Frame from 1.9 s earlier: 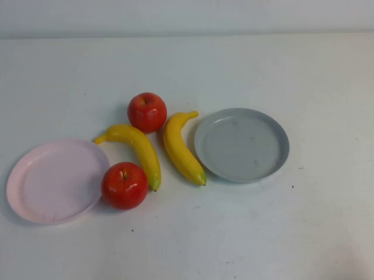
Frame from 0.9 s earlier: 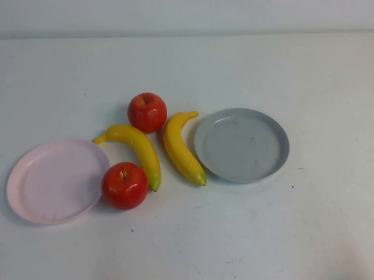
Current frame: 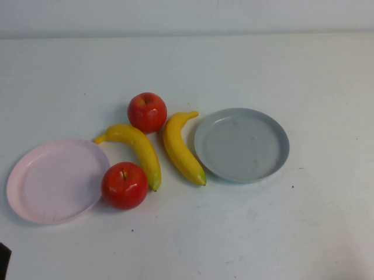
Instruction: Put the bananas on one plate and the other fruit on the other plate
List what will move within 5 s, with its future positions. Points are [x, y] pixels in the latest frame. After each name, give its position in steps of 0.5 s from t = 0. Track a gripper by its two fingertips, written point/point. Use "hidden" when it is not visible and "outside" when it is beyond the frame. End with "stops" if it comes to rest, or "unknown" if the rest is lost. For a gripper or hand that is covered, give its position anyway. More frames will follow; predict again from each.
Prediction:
red apple: [124, 185] [124, 185] [124, 185] [124, 185] [124, 185] [124, 186] [124, 187] [124, 185] [122, 188] [84, 183] [46, 178]
robot's left gripper: outside outside [29, 206]/[29, 206] [103, 187]/[103, 187] [116, 178]/[144, 203] [117, 160]/[144, 188] [119, 164]/[145, 192] [119, 167]/[144, 194] [117, 170]/[142, 191] [30, 154]/[66, 164] [13, 162]/[48, 166]

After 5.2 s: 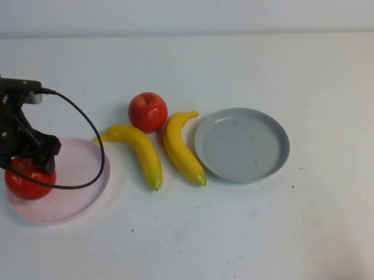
red apple: [30, 176] [29, 164] [36, 155] [42, 165] [53, 178] [58, 181] [46, 171] [38, 156] [36, 153] stops
robot's left gripper: [15, 163]/[50, 168] [6, 154]/[48, 158] [24, 149]/[64, 148] [28, 152]/[68, 150] [41, 168]/[80, 163] [44, 178]/[82, 174] [30, 143]/[67, 146] [27, 96]/[66, 99] [136, 90]/[159, 98] [142, 83]/[173, 97] [147, 90]/[176, 105]

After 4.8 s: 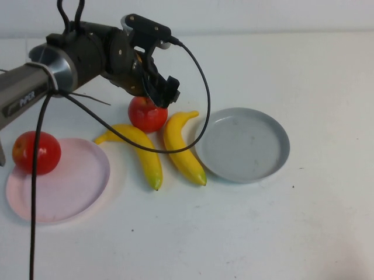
red apple: [147, 112] [147, 112] [144, 110] [143, 110] [133, 91] [80, 164] [59, 189] [61, 194] [59, 195] [55, 196] [55, 196]
robot's left gripper: [146, 84]/[176, 99] [141, 92]/[171, 104] [133, 93]/[164, 102] [135, 99]/[163, 106] [121, 75]/[151, 82] [68, 119]/[103, 129] [46, 167]/[79, 181] [50, 172]/[86, 188] [38, 139]/[79, 154] [21, 130]/[31, 133] outside

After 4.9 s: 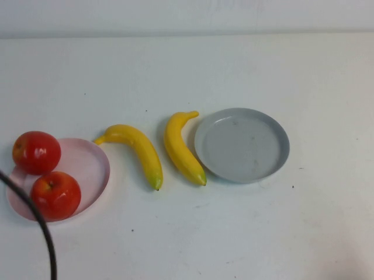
robot's right gripper: outside outside outside outside outside outside outside outside [281, 149]/[281, 149] [161, 150]/[175, 143] [166, 140]/[184, 132]

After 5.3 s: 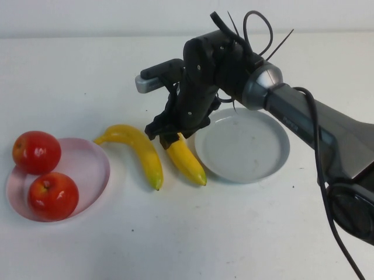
red apple: [36, 153] [36, 153] [36, 153] [36, 153] [36, 153] [36, 153] [36, 153] [36, 153] [34, 160] stops
red apple: [53, 197] [53, 197] [53, 197] [53, 197] [53, 197] [53, 197] [53, 197] [53, 197] [46, 208] [41, 210] [37, 211]
yellow banana: [179, 148] [189, 123] [198, 98] [211, 99] [227, 118] [243, 138] [247, 142] stops
yellow banana: [139, 149] [139, 149] [139, 149] [139, 149] [139, 149] [139, 149] [139, 149] [139, 149] [140, 150] [189, 141] [227, 133]
pink plate: [58, 181] [58, 181] [58, 181] [58, 181] [58, 181] [58, 181] [58, 181] [58, 181] [50, 192] stops
robot's right gripper: [164, 144]/[182, 136] [167, 154]/[183, 148] [165, 115]/[180, 109] [253, 122]/[272, 119] [245, 139]/[261, 139] [237, 131]/[264, 130] [135, 147]/[156, 133] [130, 149]/[149, 135] [137, 155]/[151, 146] [186, 108]/[204, 104] [220, 132]/[238, 132]

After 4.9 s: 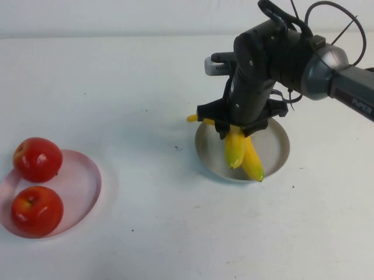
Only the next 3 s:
yellow banana: [228, 134] [222, 132] [217, 127] stops
robot's right gripper: [223, 135]/[241, 134] [214, 132]/[236, 132] [228, 132]/[236, 131] [313, 164]/[314, 164] outside outside outside

